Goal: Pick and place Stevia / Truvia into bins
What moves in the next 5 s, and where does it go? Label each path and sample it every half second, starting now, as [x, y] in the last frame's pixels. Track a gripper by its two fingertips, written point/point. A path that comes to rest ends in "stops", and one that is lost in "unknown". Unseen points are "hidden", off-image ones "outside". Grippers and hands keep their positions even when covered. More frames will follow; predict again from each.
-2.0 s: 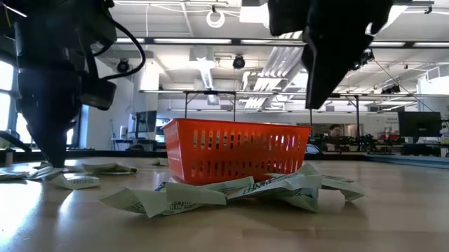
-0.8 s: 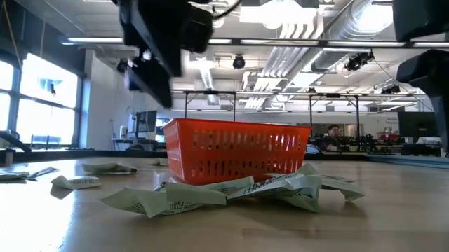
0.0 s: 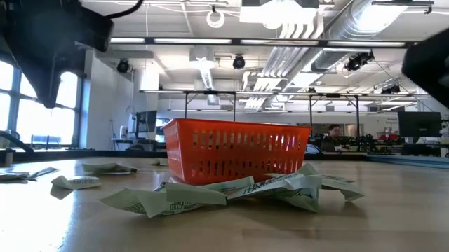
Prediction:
red plastic basket: [236, 151] [236, 151] [236, 151] [236, 151] [236, 151] [236, 151] [236, 151] [236, 151] [236, 151] [253, 149] [247, 150]
green sweetener packet: [340, 188] [340, 188] [359, 194] [352, 190] [341, 185] [342, 184] [352, 151] hidden hidden hidden hidden
green sweetener packet: [109, 169] [109, 169] [109, 169] [109, 169] [109, 169] [109, 169] [109, 169] [109, 169] [109, 169] [116, 170] [152, 169]
green sweetener packet: [328, 180] [328, 180] [328, 180] [327, 180] [326, 180] [316, 174] [324, 178] [327, 180] stops
robot's left gripper: [52, 107]/[46, 97] [33, 112]/[26, 104] [32, 112]/[26, 104] [35, 112]/[28, 104] [39, 111]/[33, 102] [38, 111]/[33, 102] [39, 111]/[34, 102] [53, 106]/[49, 93] [55, 119]/[52, 104] [94, 178]/[86, 179] [131, 174]/[132, 175]
robot's right gripper: outside outside outside [391, 157]/[387, 154] [358, 168]/[332, 155] [364, 202]/[349, 194] [382, 165]/[381, 165] [255, 111]/[256, 112] [282, 120]/[287, 125] [325, 129]/[322, 129] [299, 68]/[306, 75]

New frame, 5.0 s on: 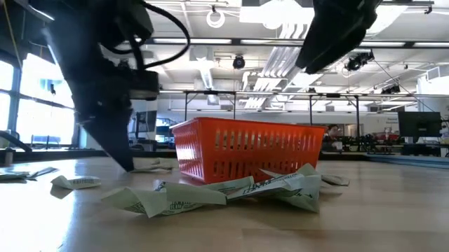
red plastic basket: [247, 150] [247, 150] [247, 150] [247, 150] [248, 150] [248, 150] [248, 150] [236, 139] [224, 148] [222, 150] [222, 150]
green sweetener packet: [152, 169] [166, 170] [180, 171] [188, 172] hidden hidden [250, 73] hidden [175, 116] stops
robot's left gripper: [131, 174]/[132, 175] [153, 154]/[153, 154] [223, 71]/[224, 71] [185, 126]/[197, 116] [180, 173]/[187, 172] [179, 169]/[179, 169] [227, 69]/[227, 67] [185, 129]/[191, 115] [169, 101]/[174, 91] [133, 80]/[136, 76] [79, 93]/[81, 90]
robot's right gripper: [299, 68]/[306, 75] [330, 65]/[338, 67] [347, 69]/[350, 67] [356, 71]/[358, 70] [356, 71]/[360, 71] [355, 71]/[360, 71] [362, 78]/[363, 75] [356, 116]/[352, 120] [302, 135]/[298, 138] [370, 144]/[330, 145] [357, 203]/[331, 194]

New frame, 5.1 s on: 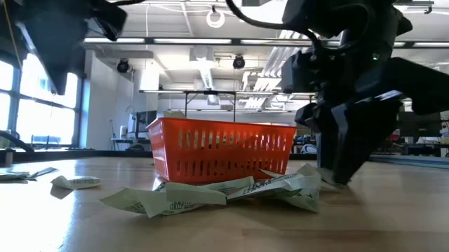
green sweetener packet: [326, 177] [294, 112] hidden hidden hidden hidden hidden hidden hidden hidden hidden
pale sweetener packet: [8, 176] [8, 176] [8, 176] [8, 176] [11, 160] [92, 116] [197, 72] hidden hidden hidden hidden
robot's left gripper: [64, 95]/[64, 92] outside outside outside [0, 175]/[1, 175] [58, 91]/[58, 91] [212, 96]/[213, 95] [108, 111]/[124, 81] [13, 84]/[22, 63] outside outside
robot's right gripper: [350, 196]/[334, 191] [318, 109]/[318, 109] [256, 87]/[257, 105] [250, 84]/[254, 106] [247, 89]/[253, 107] [256, 95]/[260, 111] [297, 74]/[293, 91] [308, 88]/[303, 99] [284, 152]/[272, 150] [283, 175]/[275, 173] [290, 164]/[290, 164]

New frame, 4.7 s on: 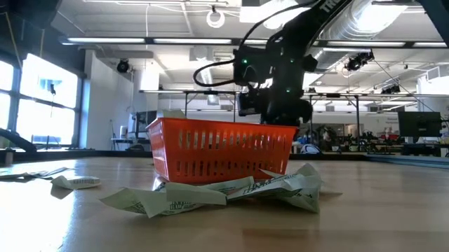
green sweetener packet: hidden hidden hidden [317, 172] [280, 154] [242, 136] [205, 118] stops
green sweetener packet: [13, 176] [13, 176] [13, 176] [13, 176] [13, 176] [13, 176] [13, 176] [31, 148] [49, 121] [67, 94] hidden
robot's left gripper: outside outside outside outside outside outside outside outside outside [62, 97]/[62, 97] [185, 126]/[190, 119]
robot's right gripper: [281, 180]/[279, 180] [271, 116]/[271, 116] [290, 123]/[290, 125] [301, 171]/[299, 164] [311, 189]/[310, 188] [253, 84]/[254, 88] [223, 70]/[231, 99] [246, 82]/[256, 104] [250, 85]/[259, 106] [282, 85]/[284, 100] [311, 97]/[306, 107]

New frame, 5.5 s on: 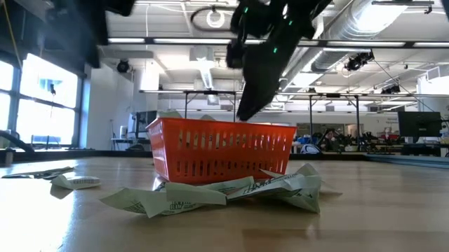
green sweetener packet: [32, 174] [32, 174] [32, 174] [33, 174] [35, 174] [63, 174] [70, 171] [73, 167] [115, 92] [108, 120] [97, 166]
green sweetener packet: [55, 172] [55, 172] [55, 172] [56, 172] [58, 172] [80, 172] [83, 170] [82, 167] [120, 92] [118, 120] [119, 166]
robot's left gripper: [99, 65]/[108, 40] [37, 52]/[47, 25] [32, 67]/[40, 47] [5, 129]/[11, 117] [31, 180]/[32, 176] [101, 134]/[101, 134] [96, 124]/[75, 118] [82, 182]/[68, 185] [156, 63]/[156, 63] [110, 120]/[101, 119] [112, 141]/[97, 139]
robot's right gripper: [239, 116]/[241, 122] [231, 166]/[235, 164] [238, 153]/[238, 154] [243, 83]/[245, 98] [274, 64]/[279, 85] [329, 43]/[333, 55] [340, 45]/[341, 54] [337, 45]/[339, 55] stops

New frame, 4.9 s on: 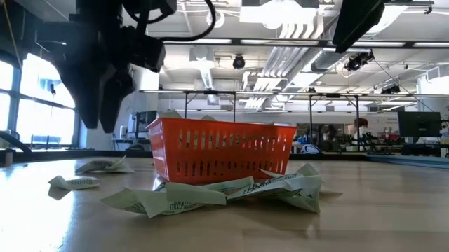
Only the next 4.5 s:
red plastic basket: [222, 150] [222, 150] [222, 150] [222, 150] [222, 150] [222, 150] [222, 150] [222, 150] [220, 150] [213, 150]
green sweetener packet: [97, 167] [106, 152] [137, 94] hidden hidden hidden hidden hidden hidden hidden
green sweetener packet: [118, 166] [124, 166] [131, 168] [131, 168] [131, 168] [131, 168] [119, 142] [153, 62] hidden hidden
robot's left gripper: [112, 132]/[96, 127] [87, 177]/[83, 179] [148, 72]/[147, 72] [185, 108]/[184, 84] [137, 129]/[116, 127] [147, 152]/[122, 153] [122, 174]/[115, 174] [172, 52]/[171, 51] [186, 98]/[175, 77] [93, 59]/[71, 37]
robot's right gripper: [336, 45]/[338, 54] [335, 45]/[337, 54] [335, 46]/[337, 54] [337, 48]/[339, 56] [339, 50]/[340, 57] [340, 50]/[341, 57] [389, 65]/[348, 84] [408, 146]/[352, 147] [349, 161]/[302, 162] [327, 202]/[307, 197]

